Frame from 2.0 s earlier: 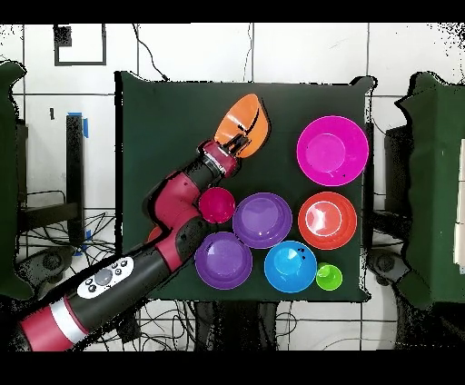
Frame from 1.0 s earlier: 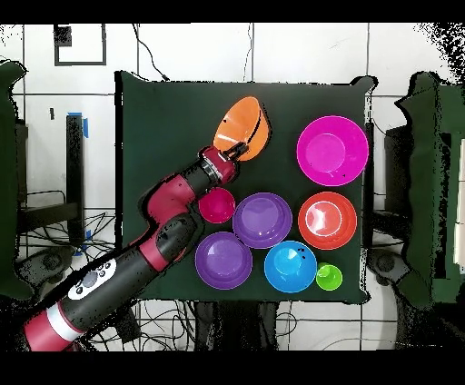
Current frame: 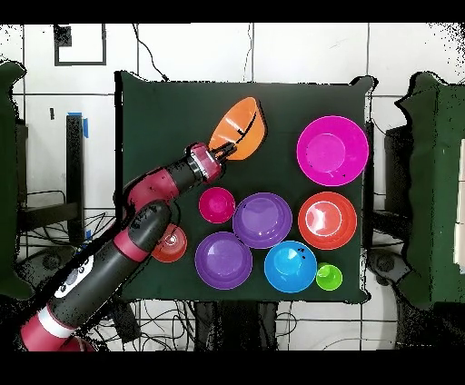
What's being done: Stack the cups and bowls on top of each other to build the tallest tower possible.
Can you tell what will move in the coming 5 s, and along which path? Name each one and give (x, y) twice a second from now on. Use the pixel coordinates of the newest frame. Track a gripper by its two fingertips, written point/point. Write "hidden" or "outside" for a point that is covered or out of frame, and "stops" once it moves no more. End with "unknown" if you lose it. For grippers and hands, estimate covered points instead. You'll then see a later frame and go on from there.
orange bowl: (237, 129) (236, 124) (236, 116) (235, 111) (232, 108) (230, 110) (226, 116) (223, 132) (225, 158) (253, 154) (261, 149)
gripper: (233, 144)/(233, 144) (232, 139)/(232, 139) (230, 134)/(230, 134) (225, 137)/(225, 137) (221, 143)/(221, 143) (219, 145)/(219, 145) (211, 149)/(211, 149) (209, 158)/(209, 158) (227, 154)/(227, 154) (259, 157)/(259, 157) (276, 154)/(276, 154)

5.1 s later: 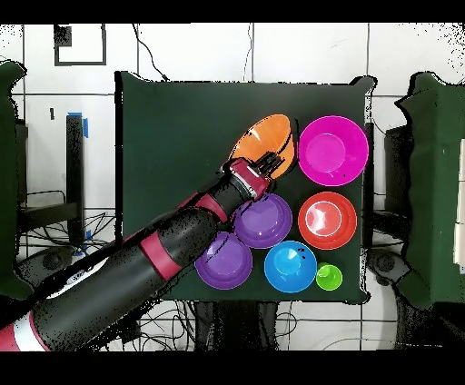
orange bowl: (262, 148) (268, 152) (264, 148) (269, 152) (270, 156) stops
gripper: (277, 154)/(277, 154) (278, 151)/(278, 151) (274, 148)/(274, 148) (276, 152)/(276, 152) (286, 162)/(286, 162) (289, 163)/(289, 163) (290, 161)/(290, 161) (290, 160)/(290, 160) (289, 160)/(289, 160) (290, 165)/(290, 165) (288, 165)/(288, 165)

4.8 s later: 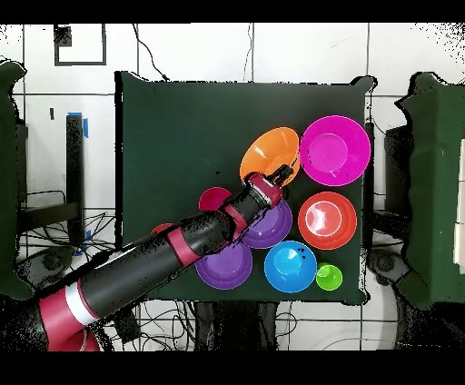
orange bowl: (270, 158) (270, 157) (270, 155) (268, 148) (259, 142) (260, 141) (262, 140) stops
gripper: (290, 167)/(290, 167) (284, 161)/(284, 161) (281, 155)/(281, 155) (277, 147)/(277, 147) (267, 143)/(267, 143) (270, 140)/(270, 140) (268, 139)/(268, 139) (269, 137)/(269, 137) (270, 133)/(270, 133) (271, 130)/(271, 130) (273, 128)/(273, 128)

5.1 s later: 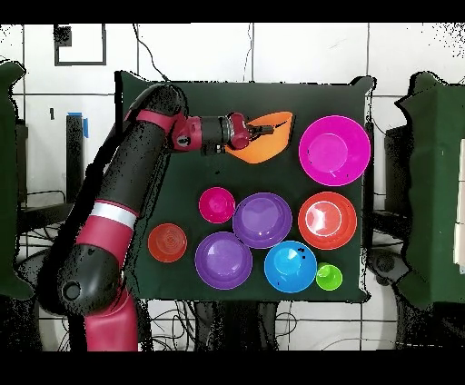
gripper: (273, 128)/(273, 128) (274, 125)/(274, 125) (276, 123)/(276, 123) (274, 122)/(274, 124) (271, 116)/(271, 129) (269, 117)/(269, 130) (267, 120)/(266, 133) (259, 120)/(257, 134) (259, 121)/(256, 136) (262, 122)/(257, 136) (269, 113)/(262, 127)

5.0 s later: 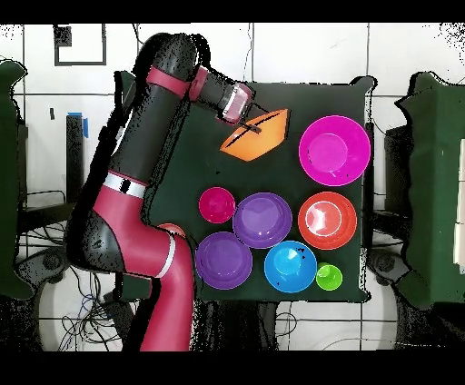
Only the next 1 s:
orange bowl: (256, 134) (255, 129) (251, 121)
gripper: (269, 113)/(262, 127) (267, 103)/(260, 117) (260, 90)/(254, 105)

